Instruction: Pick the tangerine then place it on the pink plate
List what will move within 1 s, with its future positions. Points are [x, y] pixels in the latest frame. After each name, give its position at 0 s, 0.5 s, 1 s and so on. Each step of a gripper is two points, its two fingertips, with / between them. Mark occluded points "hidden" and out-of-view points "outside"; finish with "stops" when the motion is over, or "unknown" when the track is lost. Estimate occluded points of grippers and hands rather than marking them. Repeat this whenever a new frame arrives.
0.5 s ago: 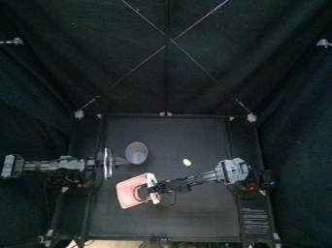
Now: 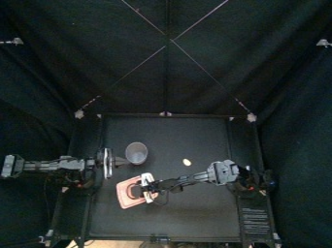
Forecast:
right gripper: [133, 191]/[134, 195] [135, 186]/[137, 196] [145, 183]/[146, 194]

